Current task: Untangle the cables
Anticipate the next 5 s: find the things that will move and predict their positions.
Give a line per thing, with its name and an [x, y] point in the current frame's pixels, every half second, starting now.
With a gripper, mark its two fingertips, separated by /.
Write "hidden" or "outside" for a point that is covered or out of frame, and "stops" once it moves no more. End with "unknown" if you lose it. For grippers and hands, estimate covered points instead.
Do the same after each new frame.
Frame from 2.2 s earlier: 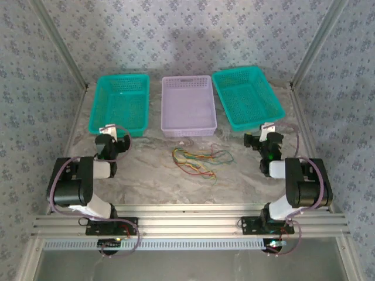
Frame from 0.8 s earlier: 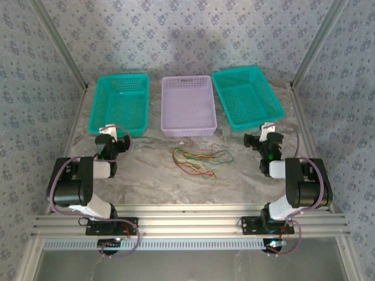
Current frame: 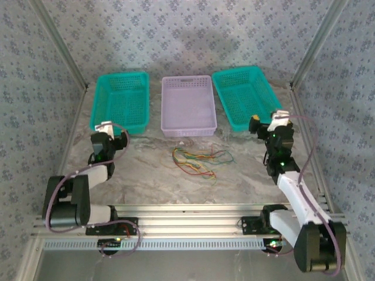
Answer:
yellow cable: [194, 161] [194, 161] [194, 161] [194, 161] [194, 161] [194, 161] [194, 161] [194, 161] [195, 162] [194, 161] [188, 154]
bundle of red, green and yellow cables: [200, 162] [200, 162] [200, 162] [200, 162] [200, 162] [200, 162] [200, 162] [201, 163] [201, 163] [202, 162] [206, 154]
robot's left gripper: [102, 134]/[123, 131] [94, 125]/[114, 116] [99, 132]/[116, 119] [122, 145]/[142, 139] [148, 157]/[168, 155] [163, 158]/[181, 156] [167, 156]/[182, 155] [173, 156]/[186, 154] [179, 159]/[189, 158] [184, 157]/[184, 157] [173, 155]/[173, 155]
robot's right gripper: [257, 116]/[279, 119] [264, 114]/[281, 125] [244, 120]/[261, 128] [218, 141]/[237, 141] [208, 158]/[227, 156] [203, 166]/[217, 161] [202, 171]/[210, 169] [205, 170]/[206, 170] [206, 170]/[206, 170] [207, 169]/[208, 169] [223, 156]/[223, 156]

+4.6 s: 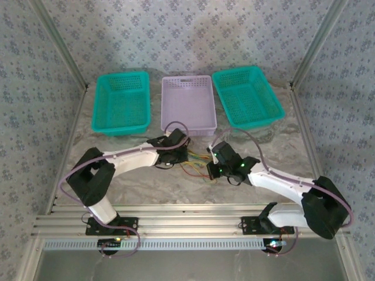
yellow cable: [193, 160] [186, 152] [167, 153] [161, 150] [161, 146] [154, 133] [142, 119] [124, 109] [120, 107] [124, 110] [128, 110]
yellow cable: [194, 159] [195, 151] [207, 152] [206, 153] [202, 154] stops
bundle of red, green and yellow cables: [202, 162] [207, 152] [220, 153] [218, 154] [214, 156] stops
robot's left gripper: [182, 156]/[182, 156] [170, 154]/[170, 154] [152, 152]/[152, 152] [145, 148]/[145, 148] [151, 145]/[151, 145] [143, 130]/[143, 130] [131, 114]/[131, 114] [110, 104]/[110, 104] [105, 100]/[105, 100] [116, 108]/[118, 107] [116, 107]/[126, 104]
robot's right gripper: [209, 168]/[210, 167] [227, 154]/[227, 154] [237, 153]/[237, 153] [234, 156]/[235, 156] [215, 158]/[227, 157] [218, 148]/[236, 147] [225, 141]/[246, 141] [229, 144]/[251, 142] [230, 149]/[252, 146] [231, 153]/[253, 150] [231, 153]/[253, 150]

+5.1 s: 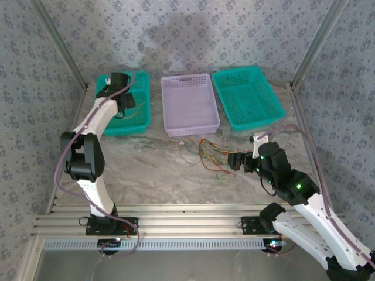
yellow cable: [201, 155] [201, 155] [201, 155] [202, 154] [203, 154] [202, 160] [200, 164] [196, 164] [192, 162] [188, 156] [184, 149]
bundle of red, green and yellow cables: [213, 157] [213, 157] [213, 157] [214, 157] [216, 156] [213, 161] [210, 164] [209, 166] [205, 166] [204, 163] [206, 158]
robot's left gripper: [116, 105]/[128, 102] [118, 98]/[137, 94] [147, 124]/[167, 123] [158, 144]/[177, 143] [175, 152]/[193, 151] [183, 159]/[200, 157] [190, 157]/[198, 155] [191, 156]/[195, 155] [193, 154]/[193, 154] [185, 147]/[185, 147] [170, 139]/[170, 139]
robot's right gripper: [231, 154]/[253, 150] [227, 156]/[249, 153] [219, 162]/[237, 162] [218, 163]/[230, 164] [220, 165]/[220, 165] [211, 166]/[211, 166] [206, 166]/[206, 166] [204, 168]/[204, 168] [204, 168]/[204, 168] [215, 162]/[215, 162] [220, 160]/[220, 160]

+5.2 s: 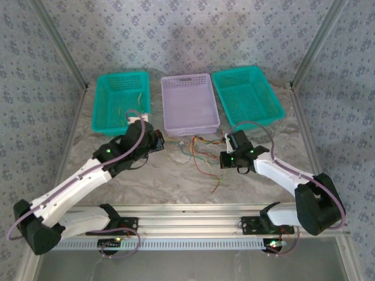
yellow cable: [182, 146] [188, 151] [190, 153] [188, 153] [187, 154] [187, 154] [185, 153] [183, 151] [171, 143] [160, 134] [150, 125]
robot's left gripper: [161, 136]/[161, 136] [139, 125]/[139, 125] [107, 113]/[107, 113] [142, 136]/[157, 133] [160, 155]/[174, 151] [171, 154]/[181, 152] [174, 151]/[179, 150] [172, 149]/[172, 149] [158, 136]/[158, 136] [136, 123]/[136, 123] [112, 110]/[112, 110]

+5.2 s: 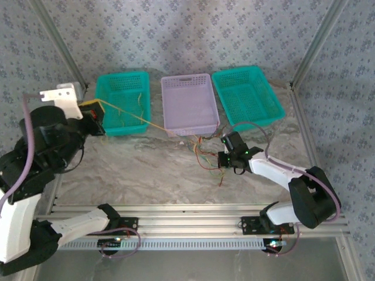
yellow cable: [146, 122] [132, 116] [119, 111] [123, 118] [131, 126] [128, 125] [105, 117] [47, 109] [74, 84] [108, 67] [118, 87]
bundle of red, green and yellow cables: [209, 153] [209, 153] [210, 154] [204, 158] [198, 162] [200, 164] [205, 172] [208, 173] [208, 177] stops
robot's left gripper: [96, 102]/[96, 102] [74, 91]/[74, 91] [58, 86]/[58, 86] [90, 98]/[90, 98] [111, 105]/[111, 105] [108, 106]/[108, 106] [74, 101]/[74, 101] [34, 97]/[34, 97] [68, 62]/[68, 62] [89, 39]/[89, 39] [88, 31]/[88, 31]
robot's right gripper: [222, 160]/[222, 160] [222, 158]/[222, 158] [224, 158]/[224, 158] [217, 153]/[231, 152] [190, 174]/[202, 165] [184, 167]/[194, 160] [191, 160]/[191, 160] [200, 155]/[200, 155] [196, 161]/[196, 161] stops

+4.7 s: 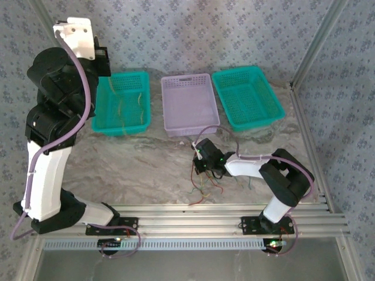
yellow cable: [113, 90] [120, 86] [120, 88] [108, 92] [124, 96] [130, 107] [130, 113] stops
bundle of red, green and yellow cables: [208, 178] [207, 178] [206, 178] [202, 176] [201, 177] [200, 181] [200, 177] [198, 168] [198, 160] [200, 155] [202, 155]
robot's left gripper: [88, 35]/[88, 35] [84, 29]/[84, 29] [83, 19]/[83, 19] [84, 20]/[84, 20] [110, 53]/[110, 53] [124, 83]/[125, 83] [127, 97]/[136, 92] [124, 97]/[142, 88] [135, 94]/[151, 84] [167, 137]/[182, 131] [177, 141]/[189, 137]
robot's right gripper: [196, 162]/[196, 162] [195, 164]/[195, 163] [193, 163]/[193, 163] [189, 162]/[189, 162] [186, 162]/[186, 162] [185, 168]/[185, 168] [184, 163]/[184, 163] [185, 155]/[185, 155] [189, 142]/[189, 142] [193, 136]/[193, 136] [193, 135]/[193, 135]

